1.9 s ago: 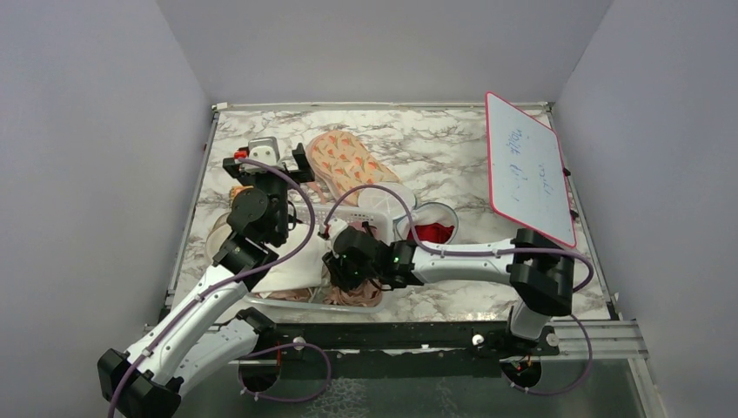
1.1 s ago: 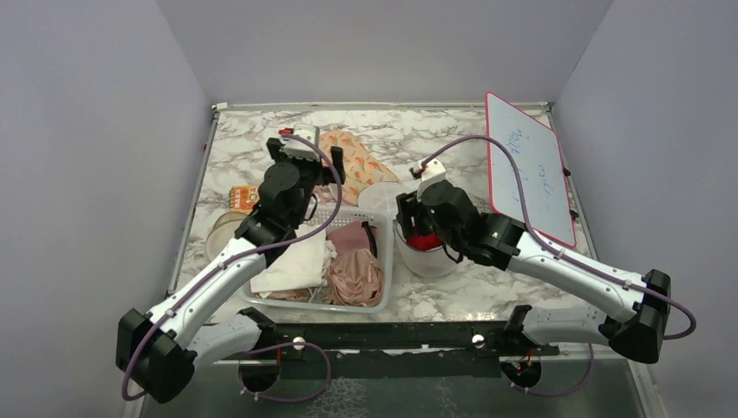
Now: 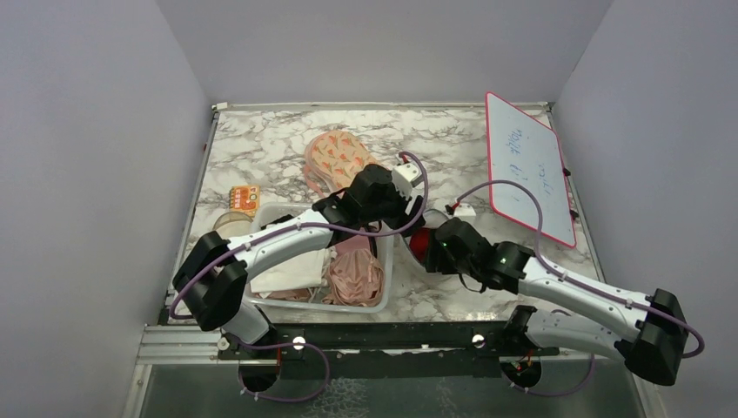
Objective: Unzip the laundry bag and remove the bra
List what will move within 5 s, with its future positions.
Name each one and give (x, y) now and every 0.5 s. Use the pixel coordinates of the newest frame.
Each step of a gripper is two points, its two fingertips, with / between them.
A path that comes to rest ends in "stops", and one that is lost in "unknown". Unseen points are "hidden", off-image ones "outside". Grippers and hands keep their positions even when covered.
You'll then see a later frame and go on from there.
red bra: (428, 245) (431, 245) (434, 246) (437, 248) (440, 253) (442, 253) (442, 252) (442, 250) (439, 250) (436, 248) (440, 236)
robot's left gripper: (408, 206)/(424, 220) (407, 208)/(421, 220) (411, 226)/(426, 238) (418, 235)/(420, 236) (424, 239)/(426, 240) (425, 239)/(426, 240) (425, 239)/(426, 240) (423, 237)/(425, 238) (424, 239)/(426, 241) (422, 236)/(423, 237) (421, 234)/(422, 235)
robot's right gripper: (424, 258)/(442, 258) (422, 243)/(444, 242) (428, 249)/(448, 249) (428, 255)/(449, 254) (425, 240)/(448, 241) (429, 238)/(455, 239) (444, 243)/(460, 244) (446, 244)/(463, 246) (443, 248)/(447, 248) (432, 232)/(433, 232) (438, 212)/(439, 212)

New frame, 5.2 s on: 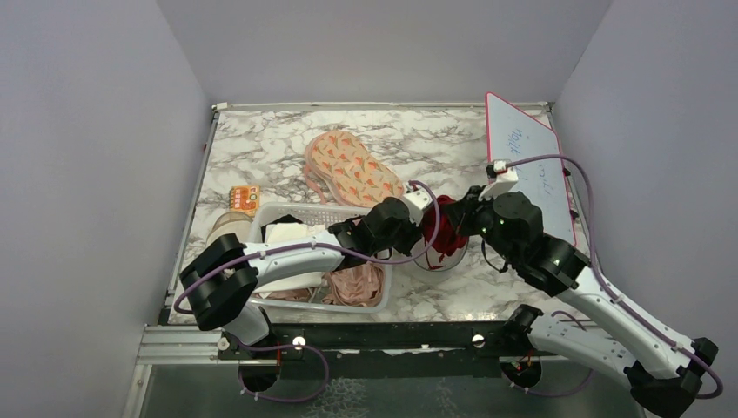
red bra: (444, 229) (434, 206) (424, 184) (408, 158) (364, 182) (359, 192) (348, 232) (347, 246) stops
robot's left gripper: (420, 234)/(422, 236) (414, 224)/(426, 234) (378, 181)/(408, 201) (304, 151)/(343, 158) (283, 148)/(325, 151) (277, 147)/(319, 148) (268, 147)/(310, 145) (270, 147)/(312, 146) (273, 148)/(314, 146) (276, 148)/(317, 147) (282, 149)/(322, 149)
robot's right gripper: (445, 205)/(447, 204) (471, 177)/(472, 176) (450, 171)/(452, 171) (419, 132)/(420, 131) (366, 154)/(366, 152) (357, 165)/(358, 163) (344, 208)/(344, 208) (343, 234)/(344, 234) (344, 246)/(347, 243) (357, 232)/(370, 221) (396, 240)/(416, 229)

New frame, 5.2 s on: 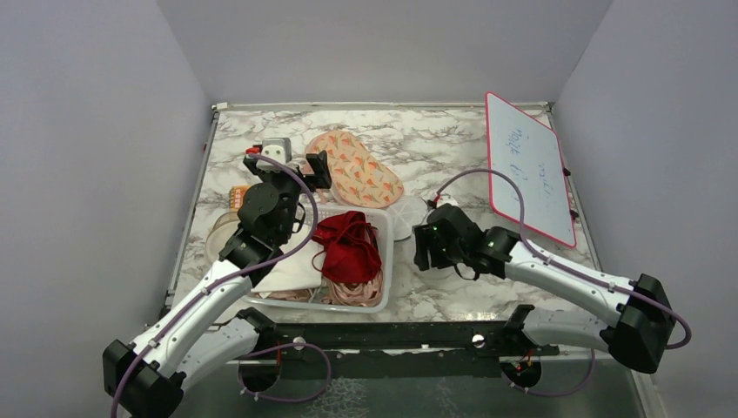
white mesh laundry bag: (430, 237) (451, 237) (456, 238) (458, 239) (458, 239) (457, 239) (455, 236) (447, 227) (439, 219) (435, 222) (437, 230)
robot's left gripper: (284, 150)/(324, 150) (285, 151)/(325, 151) (287, 151)/(326, 151) (288, 151)/(328, 152) (290, 151)/(329, 152) (291, 152)/(330, 153) (292, 152)/(331, 154) (293, 152)/(332, 154) (294, 152)/(333, 154) (296, 153)/(335, 155) (301, 154)/(339, 157)
robot's right gripper: (416, 258)/(438, 254) (456, 245)/(477, 250) (426, 228)/(452, 222) (401, 212)/(424, 209) (409, 193)/(425, 196) (409, 194)/(419, 198) (411, 197)/(412, 198) (404, 179)/(405, 179) (405, 162)/(406, 163) (407, 172)/(408, 172) (426, 206)/(427, 207)

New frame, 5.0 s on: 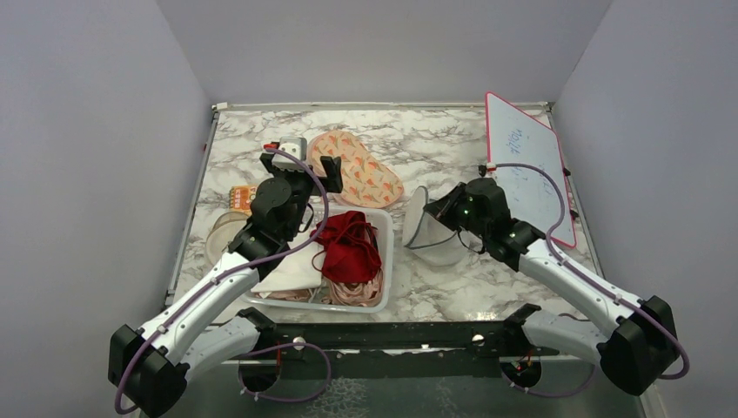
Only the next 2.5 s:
robot's left gripper: (301, 154)/(339, 157) (307, 155)/(345, 159) (309, 155)/(347, 160) (309, 155)/(347, 160) (309, 156)/(347, 162) (273, 133)/(320, 145)
robot's right gripper: (426, 206)/(428, 207) (445, 218)/(446, 219) (456, 239)/(458, 240) (446, 225)/(463, 229) (432, 206)/(459, 199) (478, 171)/(516, 145)

